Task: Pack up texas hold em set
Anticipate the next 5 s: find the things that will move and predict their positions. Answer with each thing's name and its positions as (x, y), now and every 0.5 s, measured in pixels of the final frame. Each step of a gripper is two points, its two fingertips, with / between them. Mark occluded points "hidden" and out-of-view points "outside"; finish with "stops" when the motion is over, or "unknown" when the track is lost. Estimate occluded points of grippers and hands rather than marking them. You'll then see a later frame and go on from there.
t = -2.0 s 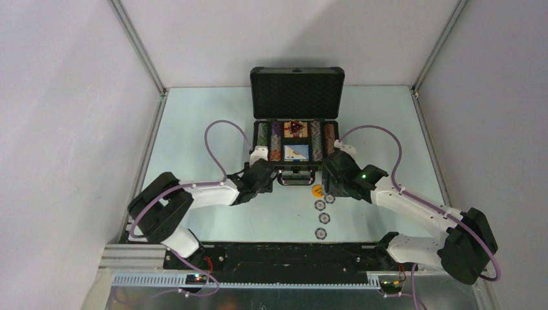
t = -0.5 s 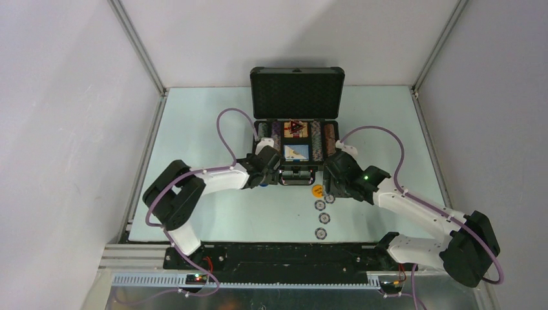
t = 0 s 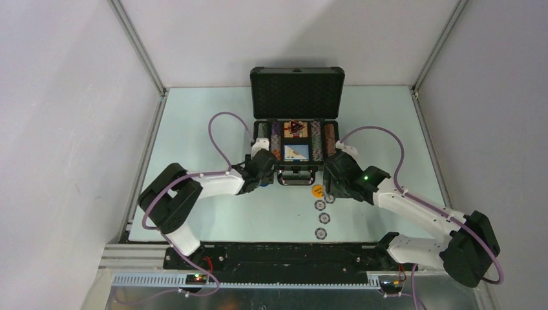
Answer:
robot's left gripper: (256, 175)/(269, 176) (257, 183)/(268, 184) (257, 192)/(268, 192) (247, 197)/(266, 199) (250, 183)/(271, 185) (256, 180)/(271, 181) (257, 178)/(272, 180) (259, 177)/(270, 178) (260, 177)/(270, 178) (260, 180)/(269, 181) (262, 185)/(270, 186)

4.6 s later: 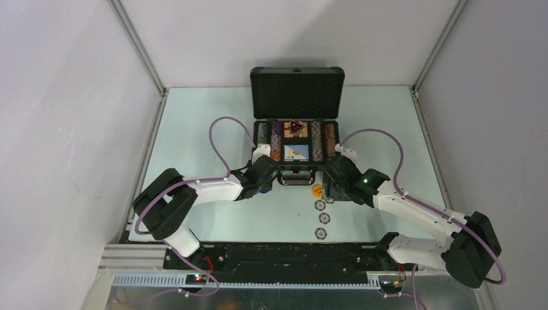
blue small blind button: (264, 187) (264, 190) (264, 193) (264, 195) hidden hidden hidden hidden (275, 203) stops
robot's left gripper: (260, 181)/(269, 182) (262, 186)/(270, 187) (260, 189)/(272, 190) (257, 190)/(273, 193) (256, 192)/(270, 195) (256, 193)/(271, 196) (258, 193)/(269, 196) (256, 195)/(267, 197) (261, 185)/(271, 189) (258, 190)/(275, 196) (264, 197)/(281, 203)

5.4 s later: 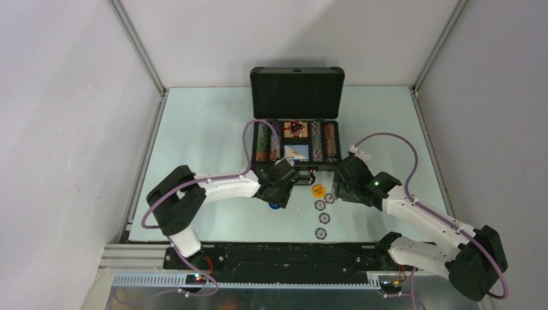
robot's left gripper: (267, 198)/(283, 204) (269, 199)/(283, 205) (271, 199)/(282, 204) (271, 198)/(283, 203) (272, 190)/(284, 195) (228, 158)/(246, 159) (204, 167)/(226, 167) (193, 168)/(217, 165) stops
robot's right gripper: (334, 193)/(351, 196) (333, 194)/(351, 197) (333, 196)/(351, 198) (333, 195)/(351, 198) (333, 195)/(351, 198) (300, 198)/(318, 196) (259, 199)/(279, 192) (264, 204)/(283, 196) stops

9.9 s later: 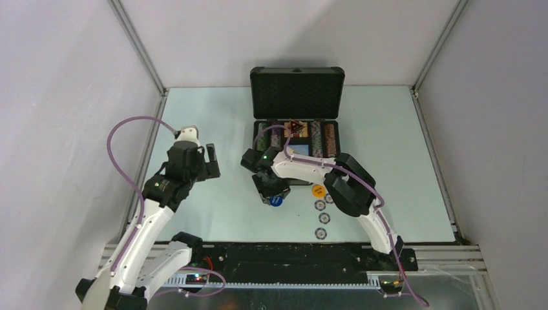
blue small blind button: (277, 200) (277, 199) (288, 194) (294, 192) (293, 192) (292, 193) (293, 194) (296, 195) (286, 199) (275, 211) (274, 219)
robot's right gripper: (271, 203)/(283, 198) (272, 202)/(282, 198) (279, 195)/(284, 193) (284, 193)/(302, 188) (282, 190)/(300, 187) (286, 190)/(298, 189) (288, 193)/(300, 191) (292, 194)/(303, 193) (295, 185)/(306, 184) (292, 156)/(305, 155) (271, 196)/(292, 189)

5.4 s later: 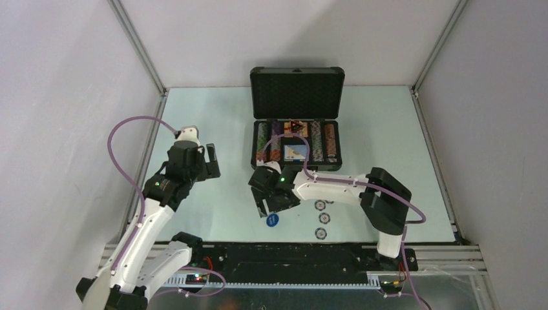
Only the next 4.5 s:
robot's right gripper: (265, 214)/(287, 207) (265, 228)/(281, 221) (266, 222)/(282, 216) (266, 218)/(277, 214) (266, 220)/(281, 214) (267, 224)/(280, 218) (268, 222)/(279, 218) (274, 193)/(289, 189) (266, 215)/(285, 208) (263, 216)/(281, 210)

